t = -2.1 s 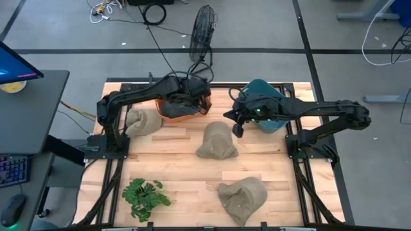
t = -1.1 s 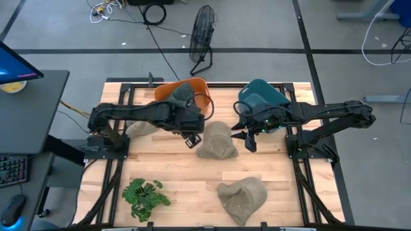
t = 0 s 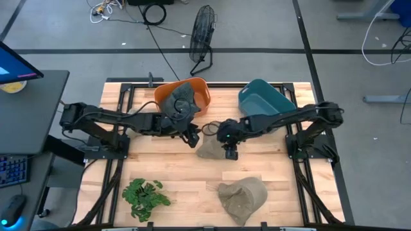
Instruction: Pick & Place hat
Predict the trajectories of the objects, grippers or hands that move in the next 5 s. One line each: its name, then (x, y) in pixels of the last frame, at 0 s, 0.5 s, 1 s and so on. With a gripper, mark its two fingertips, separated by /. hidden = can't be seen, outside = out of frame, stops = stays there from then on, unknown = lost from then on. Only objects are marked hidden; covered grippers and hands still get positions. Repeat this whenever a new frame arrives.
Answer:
beige cap: (217, 142) (217, 142) (218, 141) (229, 137) (250, 118) (265, 101) (266, 103) (260, 105) (254, 105) (250, 106) (250, 106)
teal plastic basket: (266, 106) (266, 106) (266, 106) (266, 106) (266, 106) (266, 106) (266, 106) (264, 105) (259, 105) stops
robot's left gripper: (198, 127)/(201, 130) (198, 128)/(201, 131) (198, 128)/(200, 131) (198, 128)/(200, 131) (198, 128)/(200, 131) (198, 128)/(201, 131) (198, 128)/(201, 131) (198, 128)/(201, 131) (198, 128)/(201, 131) (198, 128)/(201, 131) (185, 121)/(189, 124)
robot's right gripper: (222, 147)/(222, 141) (212, 146)/(211, 134) (214, 142)/(213, 136) (221, 139)/(220, 138) (250, 113)/(250, 112) (263, 98)/(263, 98) (257, 99)/(257, 99) (250, 102)/(250, 102) (248, 103)/(246, 101) (256, 99)/(255, 94) (258, 110)/(258, 106)

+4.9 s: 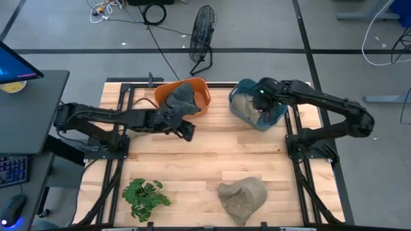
beige cap: (143, 123) (143, 123) (143, 123) (143, 123) (143, 123) (143, 123) (145, 123) (161, 129) (178, 134) (193, 140) (199, 143)
robot's left gripper: (193, 124)/(196, 127) (164, 121)/(168, 123) (150, 125)/(159, 128) (151, 132)/(160, 133) (149, 132)/(158, 133) (139, 120)/(148, 122) (141, 123)/(150, 123) (153, 121)/(153, 121) (165, 131)/(165, 131) (188, 143)/(188, 143) (201, 145)/(201, 145)
robot's right gripper: (259, 107)/(259, 103) (251, 113)/(251, 107) (248, 113)/(249, 107) (248, 113)/(249, 107) (248, 113)/(249, 107) (248, 113)/(249, 107) (248, 113)/(249, 107) (248, 113)/(249, 107) (241, 117)/(240, 110) (217, 130)/(214, 123) (209, 147)/(206, 140)

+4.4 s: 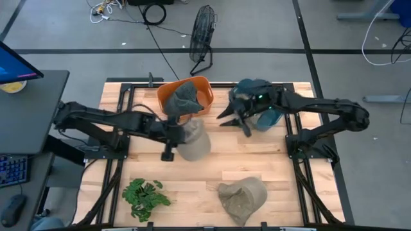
beige cap: (192, 139) (198, 142) (205, 146) (208, 147) (207, 144) (214, 142) (225, 130) (247, 112) (252, 107) stops
robot's left gripper: (184, 142)/(184, 142) (200, 145)/(200, 145) (199, 147)/(199, 147) (203, 147)/(203, 147) (203, 144)/(203, 144) (203, 140)/(204, 143) (200, 124)/(204, 130) stops
robot's right gripper: (220, 126)/(217, 119) (210, 146)/(207, 140) (205, 146)/(202, 140) (207, 147)/(204, 140) (209, 146)/(209, 145) (215, 145)/(215, 145) (219, 136)/(219, 136) (254, 99)/(254, 99) (258, 94)/(258, 94) (244, 99)/(245, 99) (241, 102)/(244, 102)

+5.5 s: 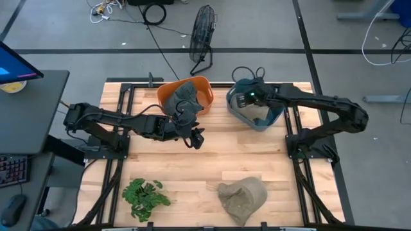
beige cap: (243, 199) (243, 199) (243, 199) (243, 199) (243, 199) (243, 199) (243, 199) (244, 200) (258, 193) (265, 161) (270, 115)
robot's right gripper: (244, 95)/(249, 94) (245, 106)/(249, 101) (258, 152)/(255, 147) (264, 175)/(260, 169) (247, 187)/(245, 178) (239, 190)/(239, 180) (240, 193)/(241, 183) (242, 194)/(242, 185) (249, 190)/(249, 189) (257, 158)/(257, 158) (264, 114)/(264, 114)

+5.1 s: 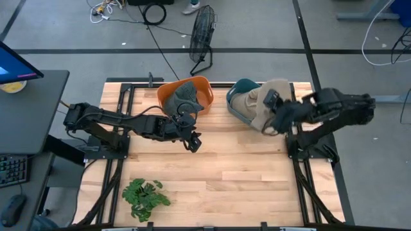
beige cap: (248, 106) (248, 106) (248, 106) (248, 106) (248, 106) (248, 106) (248, 106) (248, 106) (244, 104) (241, 101) (238, 99)
beige cap: (251, 105) (251, 105) (251, 105) (251, 105) (251, 105) (251, 105) (251, 105) (251, 105) (248, 103) (246, 101) (243, 100)
beige cap: (272, 107) (267, 97) (266, 99) (264, 102) (263, 104) (262, 104) (262, 104) (261, 105) (257, 104) (252, 103) (247, 102)
teal plastic basket: (256, 105) (256, 105) (256, 105) (256, 105) (256, 105) (256, 105) (256, 105) (256, 105) (252, 102) (248, 99) (245, 97)
robot's right gripper: (267, 106)/(267, 106) (265, 98)/(265, 98) (257, 106)/(257, 106) (256, 108)/(254, 107) (258, 107)/(254, 104) (257, 106)/(257, 101) (266, 101)/(270, 96) (270, 107)/(272, 102) (263, 100)/(263, 100) (253, 99)/(253, 99) (256, 103)/(256, 103)

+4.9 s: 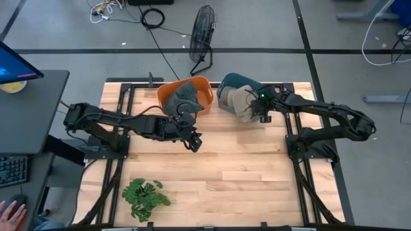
beige cap: (248, 103) (245, 101) (245, 101) (247, 98) (249, 97) (251, 96) stops
robot's left gripper: (197, 129)/(202, 134) (197, 129)/(202, 134) (198, 129)/(203, 135) (198, 129)/(203, 135) (198, 129)/(203, 134) (198, 129)/(202, 134) (200, 130)/(204, 136) (185, 120)/(188, 127) (172, 123)/(174, 129) (164, 122)/(165, 128) (162, 118)/(164, 124)
robot's right gripper: (256, 104)/(256, 104) (259, 100)/(260, 95) (244, 117)/(244, 117) (244, 116)/(244, 116) (249, 104)/(249, 104) (252, 105)/(252, 105) (262, 105)/(263, 103) (270, 111)/(270, 111) (284, 114)/(284, 113) (289, 113)/(289, 113) (276, 110)/(276, 110)

